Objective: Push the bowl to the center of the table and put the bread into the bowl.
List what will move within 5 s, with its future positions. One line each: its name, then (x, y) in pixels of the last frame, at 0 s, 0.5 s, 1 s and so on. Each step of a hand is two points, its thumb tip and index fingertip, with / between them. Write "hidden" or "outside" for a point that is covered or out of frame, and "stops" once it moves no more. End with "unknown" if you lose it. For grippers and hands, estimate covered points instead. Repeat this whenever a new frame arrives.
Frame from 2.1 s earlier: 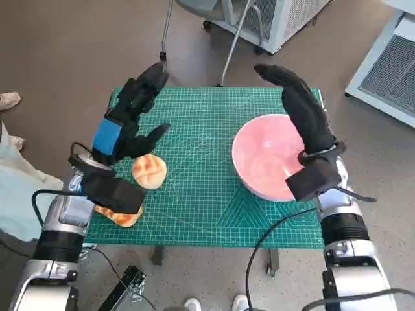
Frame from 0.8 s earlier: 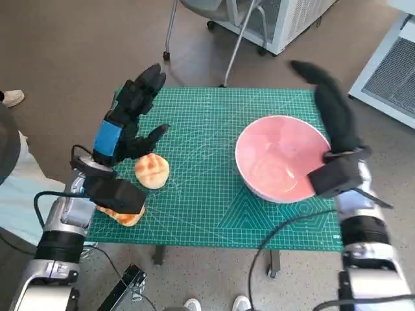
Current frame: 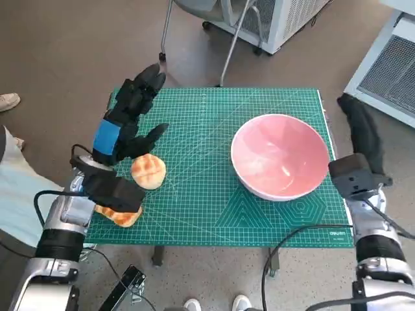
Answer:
pink bowl: (281, 157) (281, 157) (268, 161) (251, 161) (234, 162) (228, 163) stops
left robot hand: (167, 125)/(158, 65) (166, 125)/(157, 65) (164, 123)/(155, 62) (159, 125)/(149, 64) (155, 127)/(143, 66) (147, 134)/(133, 73) (124, 139)/(109, 76) (104, 152)/(94, 89) (93, 191)/(96, 128) (99, 234)/(123, 174) (101, 244)/(131, 188)
right robot hand: (355, 111)/(340, 98) (345, 119)/(322, 119) (331, 122)/(305, 123) (316, 111)/(290, 112) (302, 100)/(275, 101) (299, 86)/(273, 86) (296, 85)/(267, 58) (268, 105)/(234, 79) (275, 106)/(243, 78) (281, 103)/(249, 75) (282, 102)/(252, 75)

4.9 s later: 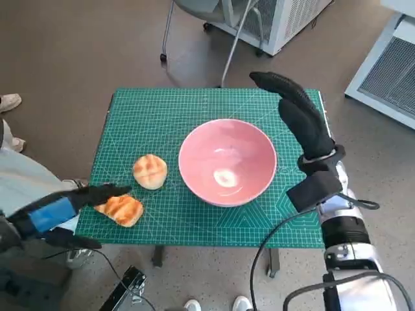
long striped bread: (117, 205) (117, 205) (117, 205) (117, 205) (117, 205) (118, 205) (117, 206) (115, 201) (126, 176) (148, 135) (182, 121)
left robot hand: (101, 246)/(130, 189) (101, 233)/(132, 181) (102, 222)/(132, 176) (105, 219)/(134, 179) (108, 216)/(135, 184) (109, 212)/(135, 189) (108, 213)/(132, 195) (107, 211)/(130, 191) (116, 189)/(141, 164) (136, 149)/(163, 119) (171, 135)/(197, 109)
right robot hand: (282, 102)/(252, 75) (284, 102)/(252, 76) (289, 99)/(255, 75) (291, 101)/(256, 76) (292, 102)/(257, 77) (294, 102)/(259, 76) (295, 102)/(260, 75) (296, 103)/(261, 76) (298, 104)/(262, 77) (300, 105)/(265, 78) (301, 104)/(266, 78)

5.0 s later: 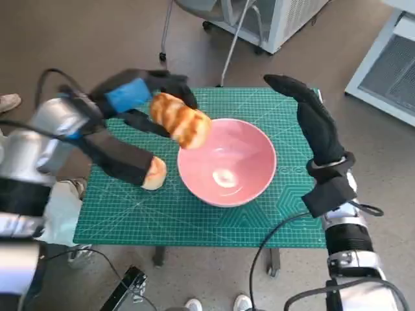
pink bowl: (228, 163) (228, 163) (224, 159) (230, 158) (237, 158) (242, 157) stops
long striped bread: (180, 120) (200, 132) (206, 144) (213, 150) (220, 155) (226, 160) (227, 163) (227, 167) stops
left robot hand: (169, 135)/(195, 108) (190, 141)/(217, 122) (193, 154)/(220, 134) (179, 150)/(208, 120) (165, 146)/(196, 105) (150, 145)/(184, 95) (133, 153)/(168, 103) (120, 160)/(156, 112) (123, 168)/(159, 126) (125, 175)/(162, 140) (132, 180)/(166, 148)

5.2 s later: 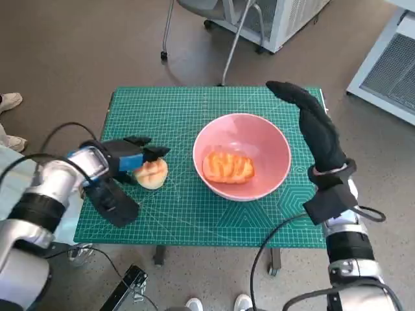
round bread bun: (150, 172) (152, 172) (154, 168) (157, 165) (179, 127) (213, 112) (233, 129) (245, 139) (255, 148) (260, 159) (261, 159)
left robot hand: (136, 182)/(169, 150) (143, 186)/(175, 155) (144, 181)/(176, 156) (145, 175)/(177, 157) (165, 140)/(201, 120) (196, 125)/(236, 106) (218, 141)/(255, 123) (230, 148)/(262, 115) (237, 147)/(262, 98) (238, 135)/(257, 76) (191, 76)/(181, 40)
right robot hand: (303, 111)/(268, 84) (304, 112)/(269, 84) (305, 112)/(270, 84) (306, 111)/(271, 84) (305, 111)/(271, 83) (303, 109)/(269, 82) (304, 108)/(270, 81) (307, 107)/(273, 80) (311, 105)/(276, 78) (314, 101)/(280, 74) (317, 86)/(282, 56)

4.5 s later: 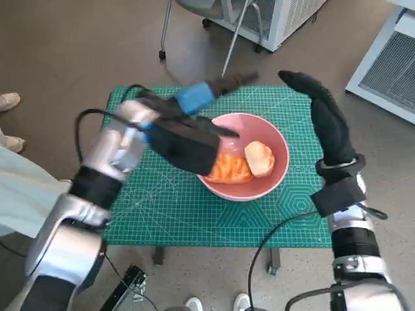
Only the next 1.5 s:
left robot hand: (238, 135)/(257, 76) (191, 76)/(181, 40) (153, 30)/(120, 13) (151, 34)/(116, 19)
right robot hand: (314, 101)/(280, 74) (317, 86)/(282, 56) (319, 74)/(283, 41) (314, 73)/(279, 41)

